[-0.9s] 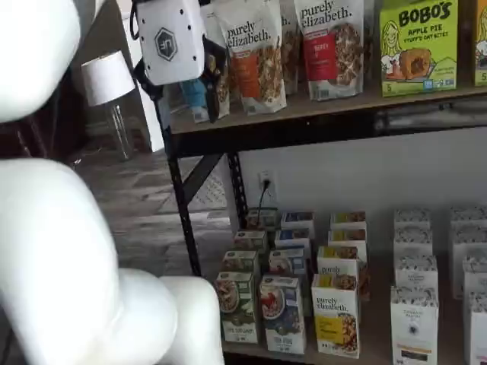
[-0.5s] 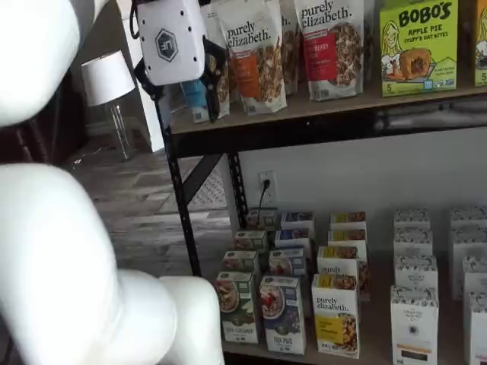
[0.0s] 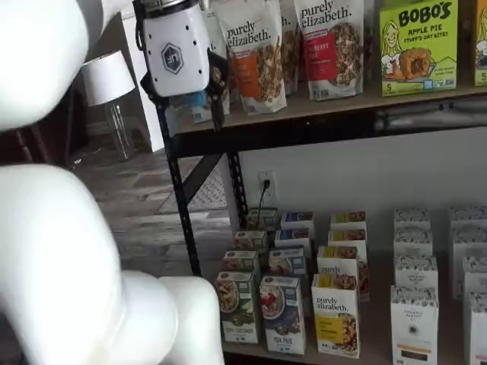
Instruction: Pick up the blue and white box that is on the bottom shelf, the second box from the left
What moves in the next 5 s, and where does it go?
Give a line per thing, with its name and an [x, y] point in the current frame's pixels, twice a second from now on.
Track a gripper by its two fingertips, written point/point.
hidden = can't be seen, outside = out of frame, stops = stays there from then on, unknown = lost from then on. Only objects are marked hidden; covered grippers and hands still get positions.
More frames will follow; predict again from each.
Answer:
gripper: [174, 129]/[216, 124] [185, 148]/[226, 145] [197, 173]/[235, 170] [205, 204]/[241, 204] [210, 229]/[246, 229] [215, 246]/[249, 245] [214, 254]/[246, 255] [225, 258]/[257, 258] [238, 262]/[269, 262] [243, 270]/[272, 271] [244, 277]/[273, 276]

